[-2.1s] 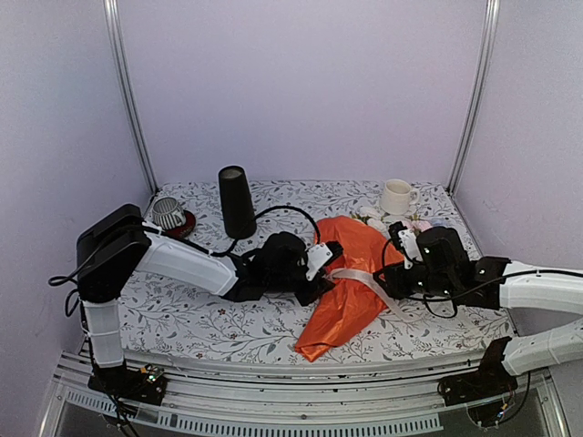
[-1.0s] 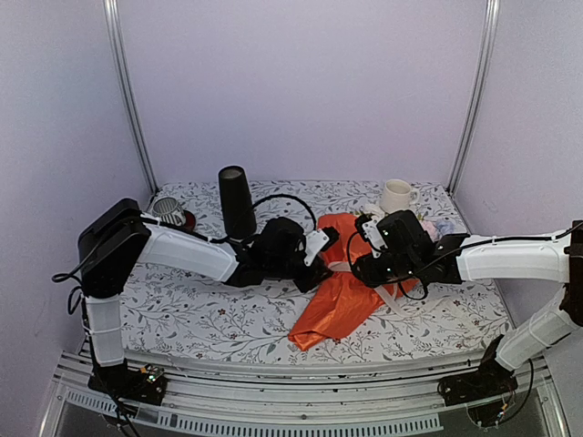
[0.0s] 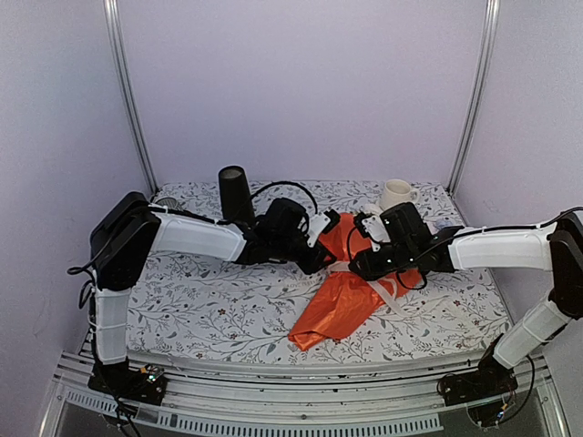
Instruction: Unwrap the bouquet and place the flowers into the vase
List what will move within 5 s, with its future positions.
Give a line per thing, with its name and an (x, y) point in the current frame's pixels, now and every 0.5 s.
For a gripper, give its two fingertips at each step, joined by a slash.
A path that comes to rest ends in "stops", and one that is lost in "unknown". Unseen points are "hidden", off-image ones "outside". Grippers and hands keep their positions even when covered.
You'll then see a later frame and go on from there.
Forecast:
robot's left gripper: (327, 253)/(335, 260) (332, 258)/(339, 266) (335, 263)/(335, 264) (335, 255)/(335, 255) (313, 266)/(313, 266) (305, 273)/(306, 274) (308, 262)/(310, 264) stops
robot's right gripper: (350, 267)/(362, 262) (350, 263)/(361, 258) (355, 263)/(356, 263) (368, 251)/(369, 250) (385, 257)/(387, 257) (407, 260)/(411, 260) (385, 240)/(396, 237) (355, 259)/(365, 253) (353, 268)/(364, 261) (353, 269)/(361, 264) (365, 248)/(366, 248)

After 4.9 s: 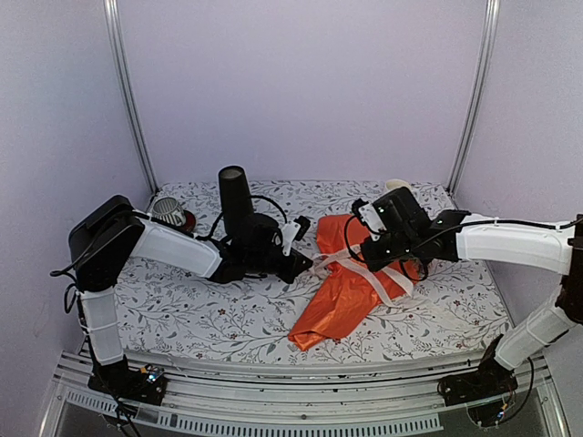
white ribbon: (366, 270) (367, 270) (369, 267) (383, 272) (401, 280) (406, 281) (394, 287) (380, 299) stops
robot's left gripper: (310, 263)/(310, 263) (310, 263)/(310, 263) (310, 264)/(310, 264) (309, 263)/(309, 263) (308, 264)/(308, 264) (308, 266)/(308, 266) (307, 266)/(307, 266) (302, 256)/(312, 261) (365, 265)/(377, 285) (399, 307)/(408, 328) (398, 313)/(404, 326)
robot's right gripper: (364, 250)/(364, 250) (368, 246)/(369, 245) (379, 240)/(380, 240) (464, 234)/(466, 236) (495, 256)/(496, 257) (502, 208)/(503, 209) (476, 246)/(481, 250) (445, 254)/(463, 266) (443, 254)/(461, 268) (454, 243)/(471, 257) (460, 243)/(476, 258)

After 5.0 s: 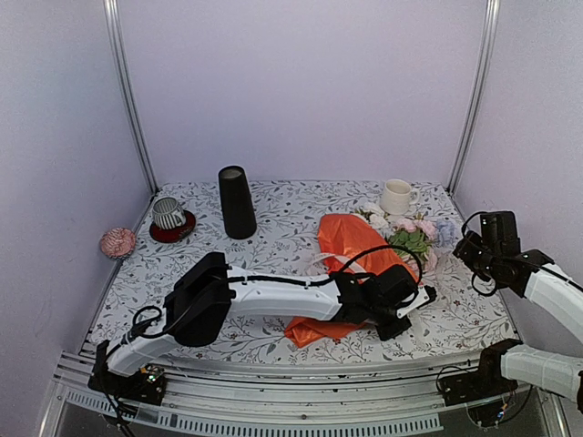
orange wrapping paper: (353, 280) (353, 280) (353, 280) (353, 280) (353, 280) (353, 280) (353, 280) (348, 279) (339, 275) (332, 274) (322, 276)
white ribbon: (380, 299) (374, 270) (316, 234) (253, 272) (232, 273) (219, 273) (219, 273) (219, 273) hidden hidden (202, 282)
robot's left gripper: (399, 313)/(405, 327) (394, 311)/(394, 311) (296, 203)/(296, 203) (217, 222)/(224, 221) (166, 238)/(195, 222) (234, 243)/(258, 252) (284, 286)/(301, 311) (276, 277)/(295, 302) (284, 272)/(311, 302) (300, 251)/(334, 276) (269, 256)/(273, 258)
robot's right gripper: (459, 244)/(475, 258) (461, 243)/(476, 258) (447, 243)/(464, 254) (429, 250)/(446, 259) (422, 261)/(438, 271) (413, 285)/(427, 296) (407, 280)/(420, 291) (390, 251)/(399, 260) (363, 224)/(371, 231) (339, 217)/(348, 223) (347, 216)/(355, 216)

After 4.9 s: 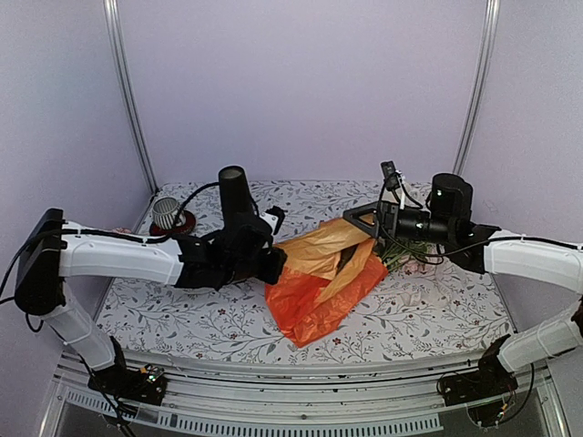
orange wrapping paper: (324, 277) (314, 272) (315, 285) (313, 285) (312, 285) (314, 285) (315, 286) (313, 285) (295, 277) (304, 284) (310, 290)
robot's left gripper: (274, 253)/(285, 257) (250, 271)/(251, 271) (236, 288)/(236, 288) (225, 278)/(250, 281) (253, 255)/(280, 271) (288, 270)/(308, 303) (307, 279)/(325, 316) (320, 281)/(320, 282) (263, 220)/(263, 220) (227, 229)/(227, 229) (213, 247)/(213, 247)
robot's right gripper: (344, 216)/(352, 217) (355, 228)/(370, 226) (355, 238)/(375, 237) (351, 231)/(371, 239) (353, 236)/(366, 243) (358, 241)/(360, 242) (357, 240)/(357, 241) (358, 238)/(359, 239) (378, 243)/(378, 243) (423, 270)/(424, 271) (437, 308)/(438, 309)

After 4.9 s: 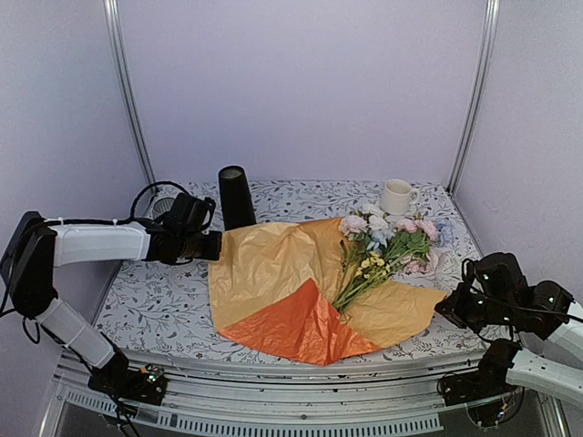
robot's left gripper: (215, 245)/(215, 245) (203, 259)/(203, 259) (195, 265)/(205, 264) (184, 237)/(206, 233) (229, 257)/(244, 263) (261, 277)/(278, 284) (282, 260)/(301, 265) (279, 269)/(297, 270) (282, 269)/(299, 270) (286, 269)/(305, 271) (268, 256)/(287, 261)
robot's right gripper: (436, 307)/(437, 308) (442, 311)/(444, 313) (449, 305)/(457, 315) (450, 280)/(468, 300) (431, 256)/(447, 266) (374, 299)/(379, 300) (372, 338)/(374, 338) (378, 332)/(379, 332) (401, 327)/(402, 327) (393, 298)/(394, 299) (370, 300)/(370, 300)

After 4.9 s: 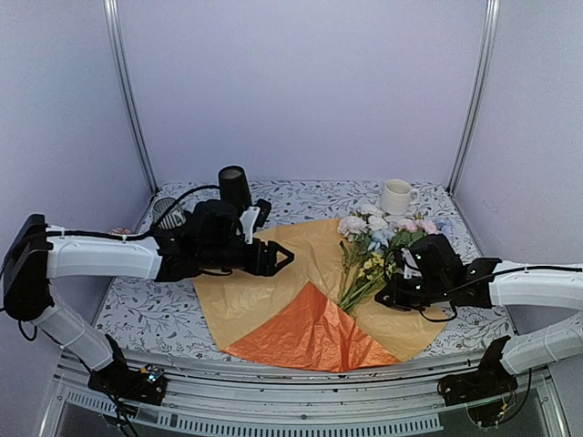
orange wrapping paper: (308, 295) (308, 295) (309, 295) (307, 302) (303, 312) stops
robot's left gripper: (275, 253)/(293, 258) (250, 257)/(268, 264) (243, 253)/(262, 261) (239, 265)/(258, 273) (238, 282)/(255, 289) (248, 339)/(258, 350) (249, 360)/(262, 372) (233, 332)/(248, 339) (233, 276)/(247, 275) (268, 255)/(281, 254) (254, 267)/(269, 265)
robot's right gripper: (376, 298)/(377, 299) (354, 315)/(354, 315) (311, 330)/(312, 330) (299, 365)/(300, 364) (298, 387)/(299, 387) (312, 370)/(313, 369) (346, 394)/(347, 393) (350, 355)/(352, 354) (390, 327)/(393, 327) (384, 302)/(386, 302) (392, 310)/(393, 311)

